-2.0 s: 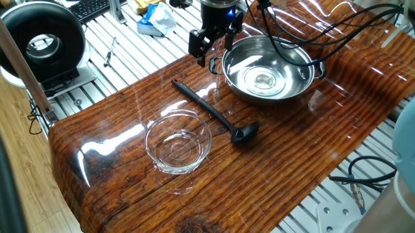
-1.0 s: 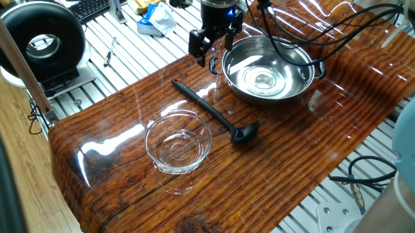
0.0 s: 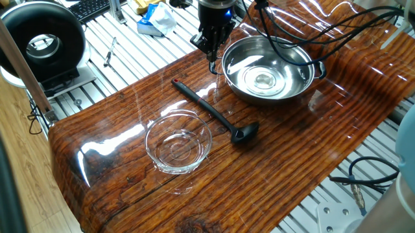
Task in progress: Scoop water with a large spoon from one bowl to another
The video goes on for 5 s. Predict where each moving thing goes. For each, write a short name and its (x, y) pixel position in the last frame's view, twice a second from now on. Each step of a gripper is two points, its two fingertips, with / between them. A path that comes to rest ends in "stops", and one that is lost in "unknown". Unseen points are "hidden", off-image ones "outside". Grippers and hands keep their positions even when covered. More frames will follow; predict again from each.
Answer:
gripper: (209, 60)/(210, 60) (210, 61)/(210, 61) (210, 63)/(211, 63) (209, 67)/(209, 66) (208, 67)/(208, 67) (208, 66)/(208, 66) (208, 66)/(209, 66) (208, 65)/(208, 65) (207, 64)/(208, 64) (207, 67)/(207, 67) (207, 69)/(208, 68)

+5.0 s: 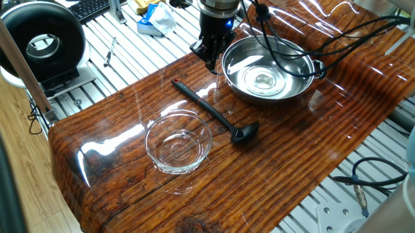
gripper: (208, 68)/(208, 68) (204, 67)/(204, 67) (202, 65)/(202, 65) (200, 66)/(200, 66) (192, 69)/(192, 69) (185, 75)/(189, 73) (179, 82)/(189, 76) (179, 86)/(189, 79) (178, 89)/(189, 83) (176, 93)/(186, 86) (176, 94)/(185, 87)

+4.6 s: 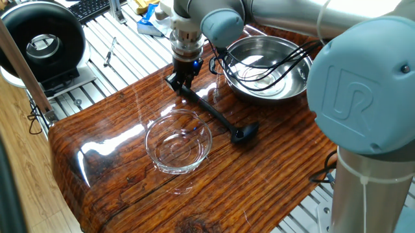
black ladle spoon: (219, 115) (220, 114) (220, 113) (220, 111) (219, 109) (220, 99) (220, 88) (220, 79) (224, 64) (227, 52) (227, 51)
gripper: (176, 93)/(186, 86) (177, 94)/(185, 88) (178, 92)/(184, 88) (182, 88)/(182, 87) (181, 85)/(181, 85) (180, 81)/(180, 81) (176, 70)/(176, 70) (172, 59)/(173, 59) (172, 51)/(172, 50) (174, 46)/(174, 46) (176, 48)/(177, 48)

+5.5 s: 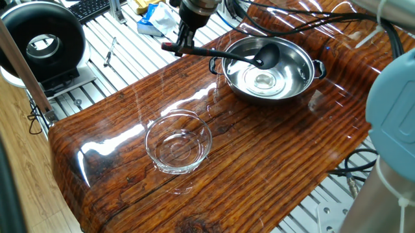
black ladle spoon: (227, 54) (228, 57) (226, 62) (227, 68) (231, 74) (236, 80) (239, 81) (242, 80) (244, 77) (246, 71) (246, 67)
gripper: (176, 52)/(176, 52) (179, 54)/(179, 54) (178, 57)/(178, 57) (179, 61)/(179, 61) (183, 67)/(183, 67) (186, 73)/(187, 73) (190, 76)/(190, 76) (193, 76)/(193, 76) (194, 73)/(194, 73) (196, 69)/(196, 69) (196, 66)/(196, 66)

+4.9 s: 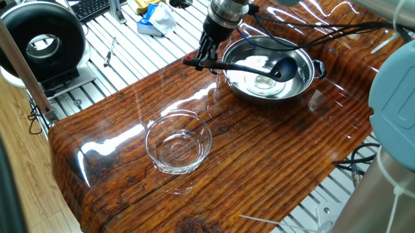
black ladle spoon: (246, 67) (246, 67) (246, 67) (246, 67) (247, 67) (244, 72) (244, 72) (245, 73) stops

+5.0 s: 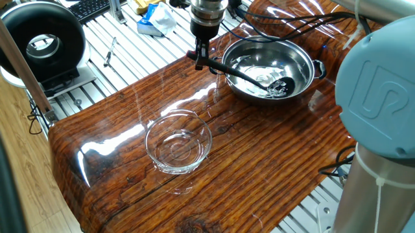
gripper: (196, 70)/(196, 61) (197, 67)/(197, 63) (199, 63)/(199, 63) (196, 67)/(197, 60) (195, 68)/(196, 60) (197, 68)/(198, 57) (198, 67)/(198, 57) (199, 65)/(198, 55) (199, 64)/(198, 54) (201, 64)/(200, 53) (201, 68)/(201, 55)

